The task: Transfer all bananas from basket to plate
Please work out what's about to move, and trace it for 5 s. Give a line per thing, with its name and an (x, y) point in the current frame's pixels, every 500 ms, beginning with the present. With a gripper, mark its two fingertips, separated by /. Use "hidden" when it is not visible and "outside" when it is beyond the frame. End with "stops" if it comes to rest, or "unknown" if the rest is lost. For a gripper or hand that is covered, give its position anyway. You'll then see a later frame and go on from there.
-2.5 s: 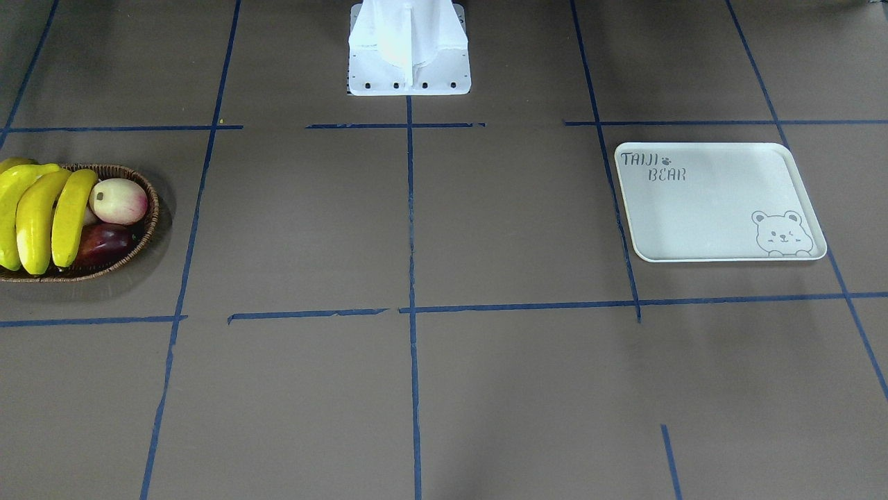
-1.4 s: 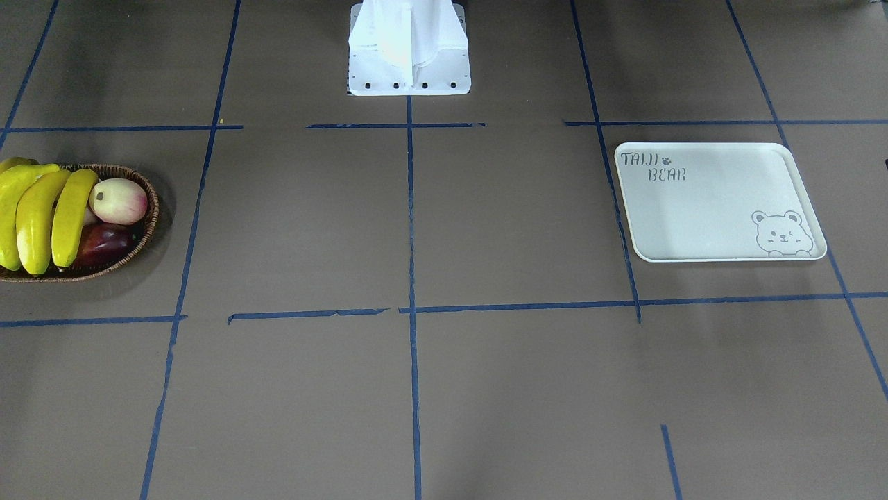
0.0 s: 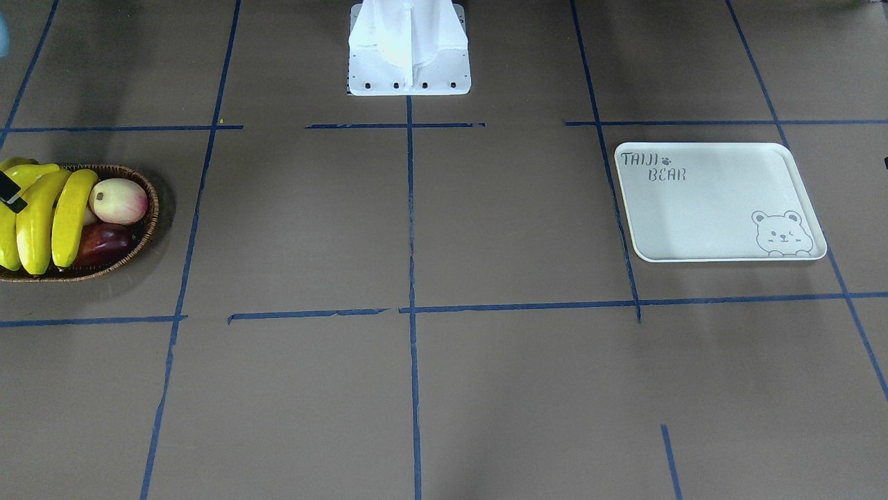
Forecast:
bright yellow banana: (11, 212) (11, 214) (13, 215) (14, 216) (48, 219) (142, 225) (232, 229) (291, 214) (351, 198) (409, 183) (419, 177)
robot's left gripper: outside/(887, 166) outside/(886, 165) outside/(886, 165) outside/(875, 168) outside/(848, 198) (828, 221)/(775, 216) (711, 202)/(661, 196) (580, 167)/(536, 169) (503, 143)/(464, 151) (467, 165)/(432, 179) (461, 177)/(426, 193)
robot's right gripper: (21, 209)/outside (27, 208)/(4, 198) (27, 202)/(11, 197) (12, 193)/outside (50, 197)/(33, 198) (153, 205)/(136, 210) (236, 203)/(219, 210) (297, 209)/(281, 217) (371, 179)/(357, 191) (407, 154)/(394, 167) (414, 146)/(401, 160)

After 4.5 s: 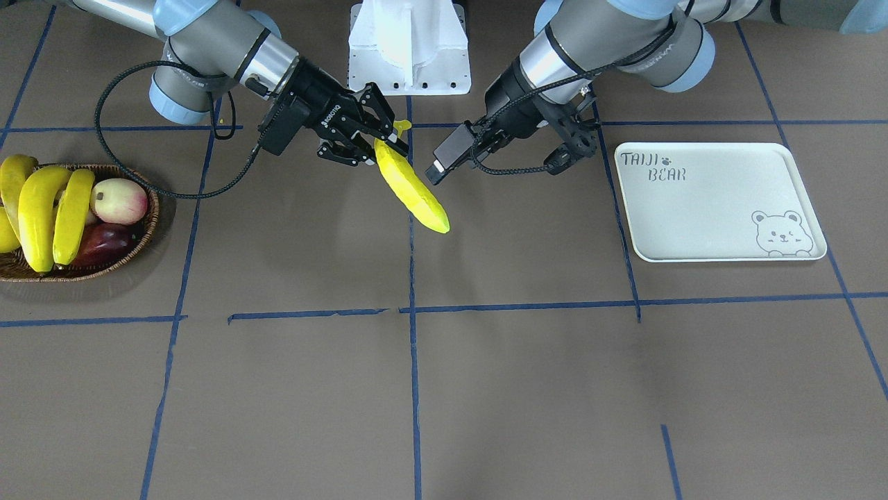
bright yellow banana: (409, 183) (419, 177) (426, 172) (427, 171) (427, 170) (445, 175) (509, 187) (617, 198) (716, 200) (791, 203) (806, 208)
robot's left gripper: (467, 165)/(432, 179) (461, 176)/(426, 193) (442, 181)/(412, 199) (429, 191)/(417, 199) (430, 193)/(419, 200) (435, 196)/(425, 203) (507, 211)/(497, 218) (625, 217)/(614, 222) (725, 212)/(715, 219) (804, 223)/(798, 232) (815, 226)/(808, 235)
robot's right gripper: (407, 154)/(394, 167) (414, 146)/(401, 160) (424, 140)/(411, 155) (425, 139)/(412, 154) (432, 119)/(407, 148) (424, 107)/(390, 148) (353, 143)/(317, 174) (271, 195)/(229, 210) (163, 206)/(115, 221) (92, 210)/(39, 226) (82, 205)/(27, 221)

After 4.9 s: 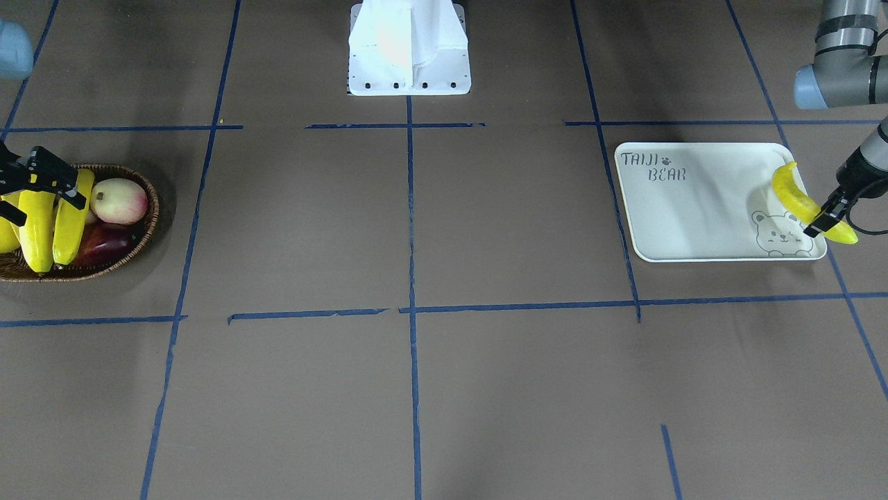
robot's left gripper: (814, 226)/(808, 235) (815, 216)/(800, 232) (813, 196)/(796, 209) (794, 189)/(775, 195) (785, 189)/(764, 194) (780, 189)/(759, 195) stops
robot's right gripper: (83, 206)/(28, 222) (78, 203)/(23, 219) (52, 184)/outside (20, 170)/outside (35, 161)/outside (33, 159)/outside (33, 165)/outside (35, 167)/outside (37, 171)/(3, 180) (31, 174)/(7, 181) outside

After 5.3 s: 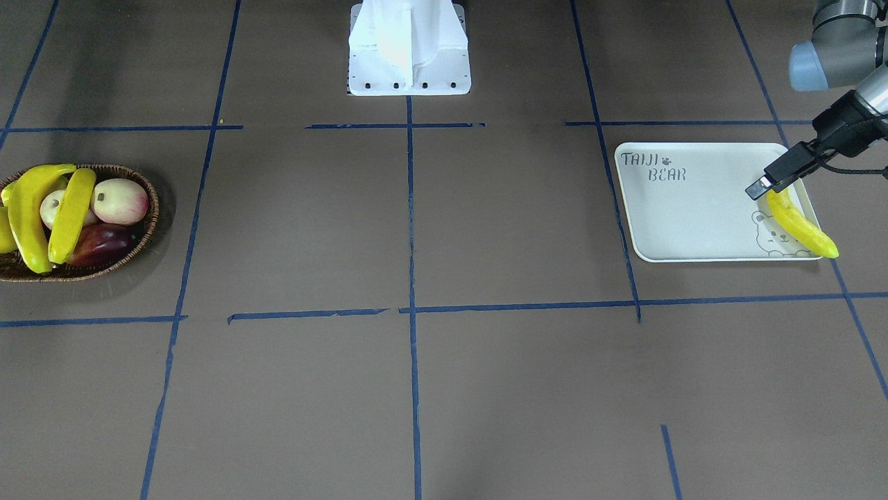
darker yellow banana: hidden hidden (118, 236) (247, 224) (344, 209) (384, 190) (409, 177) (411, 173) (414, 173) (418, 174) (431, 179)
robot's left gripper: (769, 191)/(747, 197) (715, 203)/(688, 201) (629, 204)/(597, 196) (536, 195)/(506, 197) (480, 186)/(454, 196) (441, 185)/(414, 197) (426, 187)/(399, 201) (422, 188)/(397, 201) (412, 195)/(401, 200) (413, 196)/(402, 201) (428, 203)/(418, 207)
robot's right gripper: outside (23, 184)/outside (138, 193)/(117, 205) (269, 181)/(249, 193) (358, 158)/(339, 171) (399, 139)/(380, 154) (413, 129)/(394, 144) (414, 126)/(396, 141) (414, 127)/(396, 142) (421, 117)/(388, 143) (407, 103)/(361, 134)

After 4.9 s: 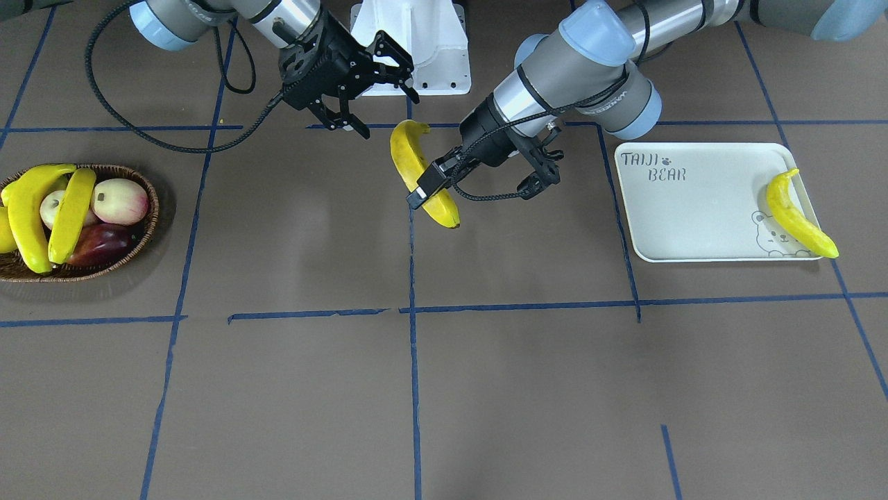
darker yellow banana: (420, 175) (490, 198) (596, 217) (694, 211) (755, 213) (774, 217) stops
robot's left gripper: (422, 200)/(412, 205) (491, 224)/(481, 228) (598, 242)/(588, 246) (702, 230)/(693, 236) (768, 235)/(758, 242) (792, 233)/(773, 243) (827, 212)/(798, 224) (795, 205)/(769, 217) (782, 205)/(755, 217) stops
robot's right gripper: (414, 102)/(369, 134) (343, 137)/(293, 156) (244, 182)/(185, 193) (164, 187)/(101, 202) (157, 184)/(93, 200) (157, 183)/(93, 199) (135, 181)/(69, 195) (64, 166)/outside (28, 183)/outside (46, 193)/outside (59, 191)/(0, 182)

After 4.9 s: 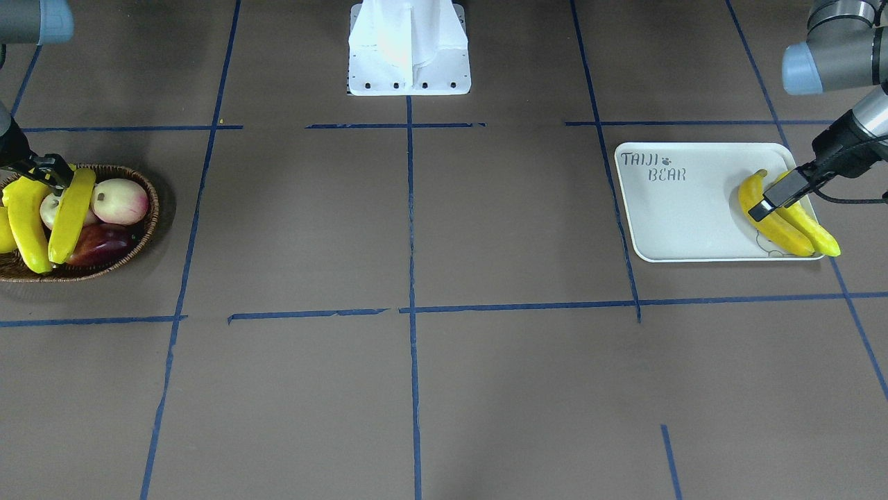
curved yellow banana: (29, 215) (28, 215) (28, 215) (29, 214) (24, 217) (14, 227) (2, 243) (4, 242) (77, 237) (180, 230) (266, 225)
robot's left gripper: (780, 205)/(753, 218) (780, 205)/(753, 217) (780, 205)/(753, 217) (780, 205)/(753, 217) (779, 205)/(751, 217) (774, 204)/(746, 216) (771, 204)/(743, 216) (761, 205)/(732, 216) (732, 214)/(704, 224) (639, 206)/(613, 222) (569, 195)/(546, 223)
robot's right gripper: (59, 192)/outside (54, 188)/(2, 179) (52, 185)/(5, 179) (45, 183)/(11, 180) (44, 183)/(11, 180) (10, 187)/outside outside outside (34, 187)/(0, 192) (150, 190)/(119, 200) (269, 193)/(243, 204)

